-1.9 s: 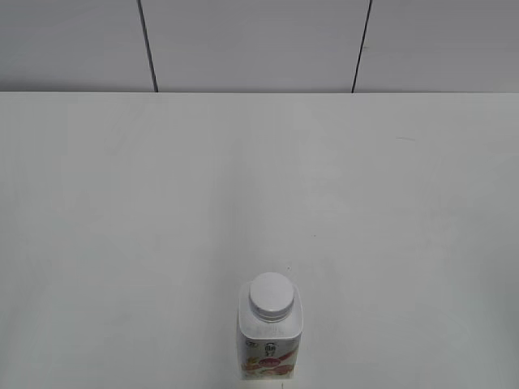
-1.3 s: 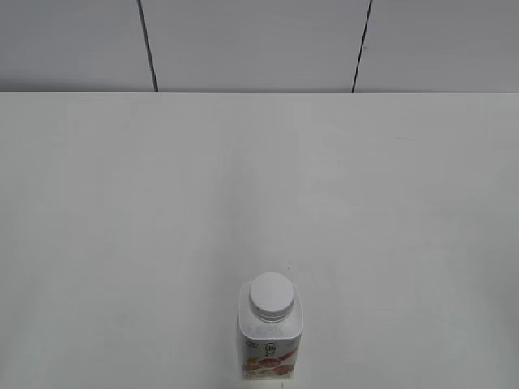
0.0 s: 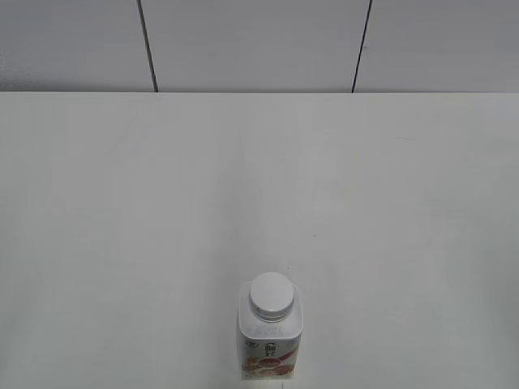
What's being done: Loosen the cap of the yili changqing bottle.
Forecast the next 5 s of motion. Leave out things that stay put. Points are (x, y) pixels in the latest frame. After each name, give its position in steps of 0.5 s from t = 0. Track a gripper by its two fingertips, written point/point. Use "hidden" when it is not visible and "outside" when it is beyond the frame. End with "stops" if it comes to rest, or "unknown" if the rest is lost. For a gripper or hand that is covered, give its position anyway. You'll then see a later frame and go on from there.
robot's left gripper: outside outside outside outside outside (16, 127)/(57, 139) (127, 177)/(143, 195) (154, 222)/(160, 253) (161, 250)/(158, 296) (198, 274)/(193, 333) (217, 284)/(216, 340)

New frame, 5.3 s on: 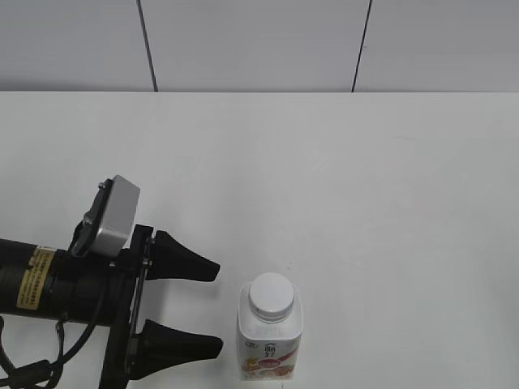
robot's left gripper: (222, 286)/(221, 341) (248, 309)/(247, 370) (258, 275)/(261, 330) (258, 294)/(259, 348) (262, 298)/(262, 340) stops
robot's right gripper: outside outside outside outside outside outside outside outside outside (377, 241)/(426, 222) (264, 254)/(319, 235)

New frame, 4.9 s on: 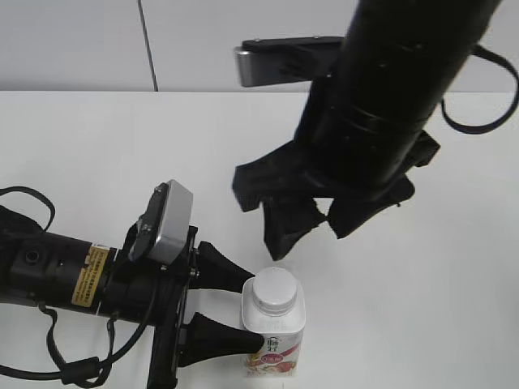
robot's right gripper: (278, 251)/(332, 231) (251, 279)/(307, 257) (242, 286)/(298, 267) (248, 288)/(299, 270) (252, 297)/(296, 279) (253, 309)/(294, 291) (256, 311)/(293, 290) (277, 323)/(284, 283) (284, 323)/(278, 281) (287, 336)/(280, 275) (268, 308)/(301, 255)

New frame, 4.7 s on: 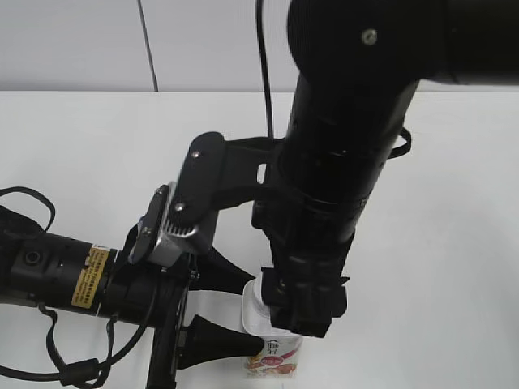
robot's right gripper: (286, 323)/(284, 259) (252, 289)/(311, 262) (245, 291)/(302, 273) (248, 293)/(303, 275) (251, 299)/(297, 284) (258, 306)/(291, 282) (275, 316)/(273, 275) (278, 316)/(270, 275) (282, 329)/(273, 268) (259, 284)/(300, 238) (246, 283)/(309, 268)

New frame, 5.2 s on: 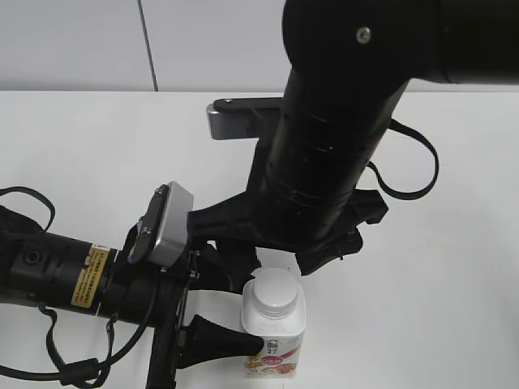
white yogurt bottle: (273, 328) (273, 328) (273, 328) (273, 328) (273, 327) (272, 321) (263, 264) (220, 200) (211, 192) stops
white bottle cap: (275, 291) (276, 291) (277, 290) (276, 290) (273, 279) (260, 229) (329, 168) (409, 113) (391, 143) (372, 175) (361, 189)
robot's left gripper: (262, 301)/(262, 343) (262, 301)/(262, 343) (262, 300)/(262, 342) (262, 300)/(262, 342) (262, 300)/(262, 342) (262, 300)/(262, 342) (254, 244)/(263, 278) (212, 181)/(233, 201) (204, 179)/(227, 194) stops
robot's right gripper: (234, 282)/(296, 268) (250, 300)/(309, 286) (257, 299)/(298, 289) (264, 309)/(292, 281) (280, 298)/(272, 259) (250, 247)/(255, 209) (315, 177)/(335, 155) (399, 112)/(429, 105) (373, 155)/(399, 149) (356, 180)/(379, 174) (351, 187)/(377, 181)

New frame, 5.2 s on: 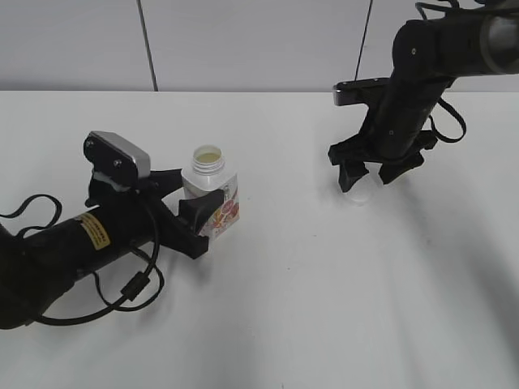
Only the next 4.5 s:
robot's left gripper: (203, 182)/(226, 198) (175, 215)/(199, 232) (113, 203)/(142, 213) (66, 212)/(99, 215) (61, 166)/(94, 174) outside/(30, 121) outside outside outside outside
robot's right gripper: (346, 189)/(381, 182) (348, 187)/(384, 180) (345, 161)/(382, 154) (348, 152)/(385, 145) (376, 117)/(417, 106) (422, 113)/(466, 103) (465, 89)/(511, 84) outside outside outside

